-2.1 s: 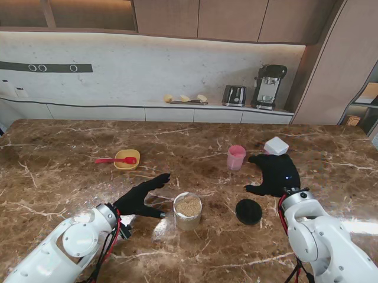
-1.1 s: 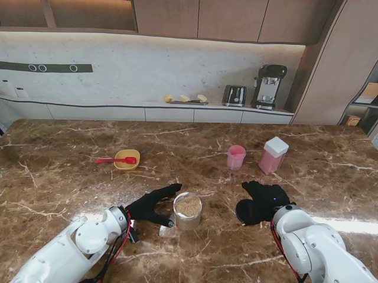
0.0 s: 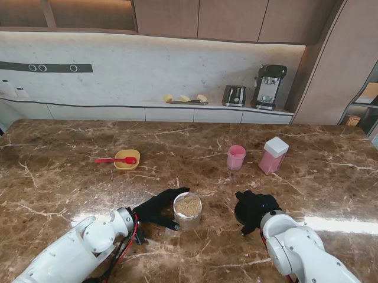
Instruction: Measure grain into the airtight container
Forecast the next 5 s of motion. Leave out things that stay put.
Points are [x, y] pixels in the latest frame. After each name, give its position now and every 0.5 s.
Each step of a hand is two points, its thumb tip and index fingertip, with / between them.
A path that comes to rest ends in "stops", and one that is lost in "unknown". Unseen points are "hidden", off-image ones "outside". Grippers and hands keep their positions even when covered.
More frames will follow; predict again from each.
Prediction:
black round lid: [247, 212] [246, 211] [244, 209] [242, 207] [240, 205] [239, 204] [238, 204] [238, 205] [237, 207] [235, 205] [234, 207]
right robot hand: [243, 233]/[236, 195] [248, 228]/[236, 195] [245, 225]/[234, 193] [241, 222]/[232, 191] [238, 219]/[229, 189] [235, 217]/[228, 188] [233, 218]/[228, 190] [233, 220]/[226, 191] [234, 222]/[224, 193] stops

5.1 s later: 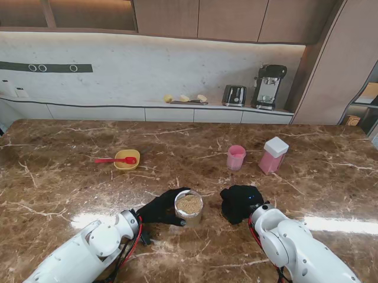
black round lid: [234, 208] [226, 199] [203, 199] [194, 200] [190, 202] stops
right robot hand: [233, 223]/[221, 195] [224, 213]/[214, 183] [204, 214]/[189, 184] [195, 215]/[178, 187] [191, 217]/[173, 188] [188, 218]/[172, 189] [184, 218]/[172, 188] [180, 217]/[173, 188] [175, 217]/[172, 189] [174, 219]/[169, 189] [188, 217]/[172, 188]

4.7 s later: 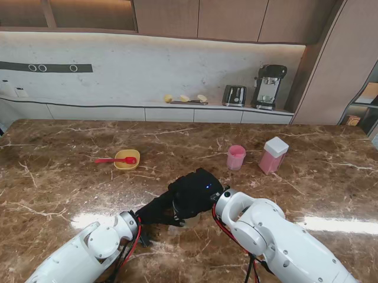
right robot hand: [175, 218]/[169, 188] [199, 216]/[174, 187] [201, 215]/[175, 189] [198, 217]/[176, 187] [195, 219]/[176, 185] [199, 217]/[178, 186] [196, 217]/[175, 188] [176, 216]/[170, 188] [190, 222]/[177, 185] [204, 214]/[176, 186] [189, 216]/[172, 187]

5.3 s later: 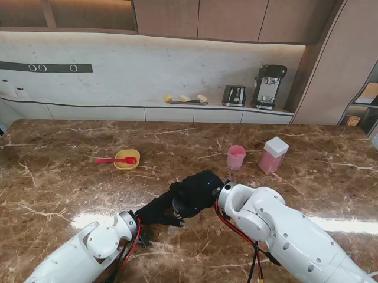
right robot hand: [178, 217]/[170, 187] [202, 215]/[178, 185] [206, 213]/[177, 187] [193, 216]/[173, 188] [195, 215]/[175, 185] [207, 213]/[176, 185] [203, 215]/[174, 188] [193, 218]/[171, 189] [185, 215]/[169, 186] [210, 210]/[176, 184] [201, 214]/[173, 186]

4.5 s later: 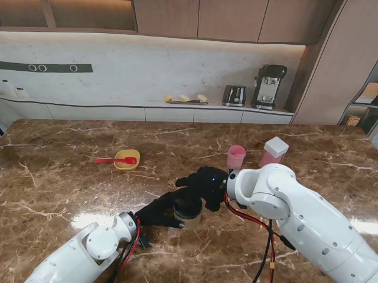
right robot hand: [211, 210]/[176, 184] [202, 214]/[174, 186] [192, 218]/[171, 188] [188, 221]/[170, 188] [200, 216]/[172, 184] [209, 208]/[171, 187] [205, 214]/[172, 189] [200, 220]/[173, 190] [197, 221]/[174, 191] [188, 221]/[173, 191] [179, 222]/[173, 191]

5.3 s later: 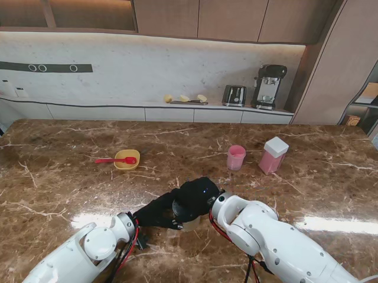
right robot hand: [174, 222]/[172, 191] [184, 224]/[173, 188] [195, 223]/[174, 187] [203, 219]/[175, 190] [190, 223]/[177, 191] [176, 222]/[172, 190] [170, 214]/[168, 181] [199, 216]/[174, 183] [205, 220]/[174, 190] [198, 222]/[175, 192] [182, 225]/[177, 192]

